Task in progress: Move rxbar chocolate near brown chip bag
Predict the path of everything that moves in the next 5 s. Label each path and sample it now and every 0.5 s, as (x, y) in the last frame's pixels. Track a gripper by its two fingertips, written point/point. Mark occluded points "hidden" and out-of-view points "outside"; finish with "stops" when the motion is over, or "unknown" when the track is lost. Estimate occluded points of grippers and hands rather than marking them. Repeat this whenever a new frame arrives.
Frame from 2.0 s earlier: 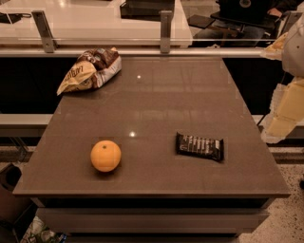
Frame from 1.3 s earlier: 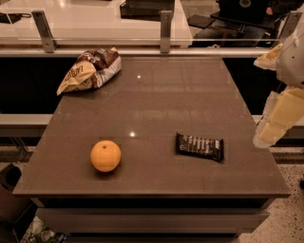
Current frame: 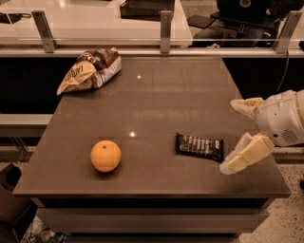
white robot gripper with cream fingers: (231, 103)/(222, 170) (223, 107)/(211, 172) (215, 110)/(200, 173) (206, 113)/(191, 174) (201, 114)/(187, 174) (198, 116)/(184, 175) (193, 121)/(181, 172) (186, 127)/(177, 166) (180, 137)/(175, 159) (180, 138)/(176, 157) (182, 134)/(178, 154)

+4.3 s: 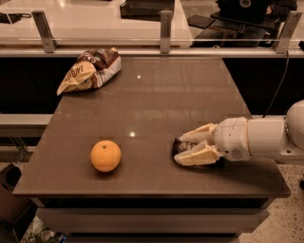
black rxbar chocolate bar: (198, 153) (201, 149) (206, 133) (200, 104) (185, 83) (165, 69) (150, 65) (140, 64) (133, 64) (136, 71) (137, 74)
white robot gripper with cream fingers: (179, 139)/(175, 159) (182, 135)/(177, 155) (184, 120)/(181, 140) (180, 93)/(175, 110) (166, 71)/(159, 87) (150, 57)/(141, 71) (136, 53)/(127, 65) (128, 53)/(119, 64) (122, 54)/(114, 64) (125, 61)/(118, 72) (127, 65)/(120, 74)

